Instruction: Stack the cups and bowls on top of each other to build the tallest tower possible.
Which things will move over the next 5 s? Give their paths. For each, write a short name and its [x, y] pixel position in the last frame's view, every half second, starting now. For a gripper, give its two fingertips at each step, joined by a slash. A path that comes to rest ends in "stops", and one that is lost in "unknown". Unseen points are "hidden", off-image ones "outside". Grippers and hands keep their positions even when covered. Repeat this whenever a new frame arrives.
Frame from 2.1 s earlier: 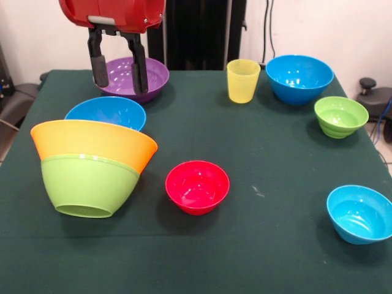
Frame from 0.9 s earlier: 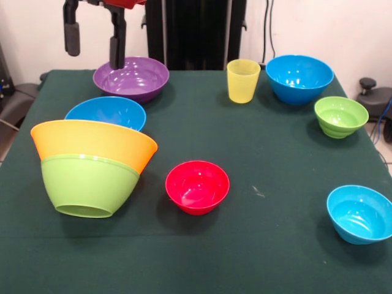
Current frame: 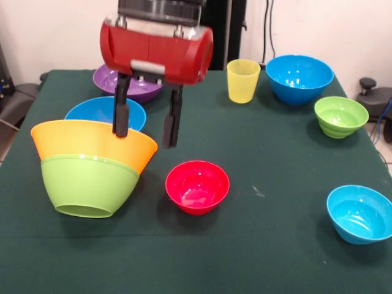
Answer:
gripper: [162, 146]/[128, 138] [156, 178]/[125, 169] [137, 194]/[109, 185] [127, 163]/[100, 151] [120, 119]/[91, 105] [104, 81]/[72, 65] [80, 88]/[49, 70] [73, 104]/[45, 84] [105, 95]/[80, 77] [131, 84]/[107, 68] [142, 115]/[119, 100]

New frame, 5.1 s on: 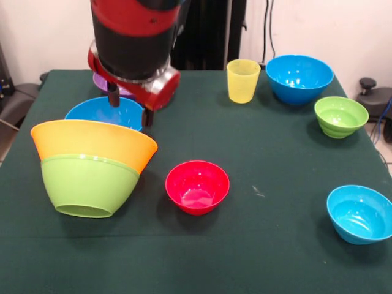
gripper: [142, 126]/[119, 111] [132, 159]/[110, 143] [113, 185]/[90, 169] [104, 185]/[80, 168] [115, 124]/[90, 105] [122, 87]/[97, 67] [119, 85]/[96, 64] [116, 88]/[100, 67] [109, 97]/[96, 78] [99, 109]/[87, 91] [91, 122]/[82, 106]

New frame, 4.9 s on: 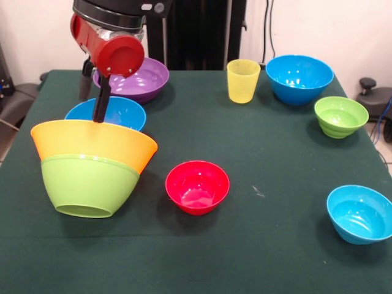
gripper: [95, 118]/[84, 102] [93, 135]/[85, 121] [102, 150]/[94, 136] [114, 152]/[106, 139] [144, 120]/[134, 106] [149, 103]/[138, 89] [143, 111]/[133, 97] [129, 129]/[120, 114] [116, 137]/[108, 122] [95, 147]/[89, 132] [74, 168]/[69, 153]

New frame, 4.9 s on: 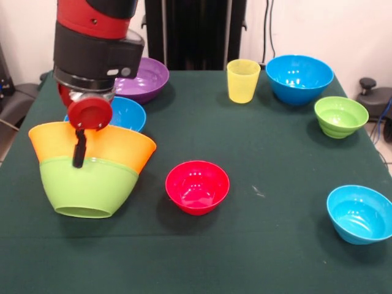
large green bowl: [88, 186] [85, 188] [84, 189] [85, 191] [88, 203] [89, 221] [91, 228] stops
large orange bowl: [91, 159] [86, 162] [86, 162] [87, 166] [86, 177] [83, 193] [85, 204] stops
red cup: hidden hidden hidden hidden hidden [87, 178] [86, 188] stops
gripper: [77, 163]/[72, 148] [67, 177]/[62, 162] [67, 177]/[61, 162] [71, 181]/[65, 166] [87, 201]/[80, 186] [104, 233]/[95, 217] [101, 248]/[91, 231] [113, 256]/[101, 239] [143, 241]/[130, 224] [160, 183]/[145, 166] [161, 119]/[137, 107]

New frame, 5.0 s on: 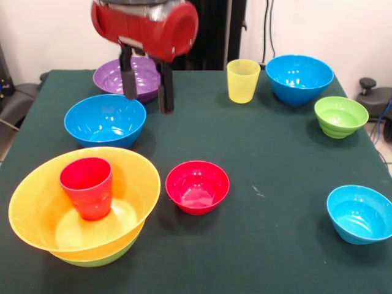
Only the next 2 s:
gripper: [161, 117]/[137, 105] [163, 91]/[130, 87] [183, 109]/[150, 107] [202, 114]/[171, 113] [194, 111]/[165, 109]

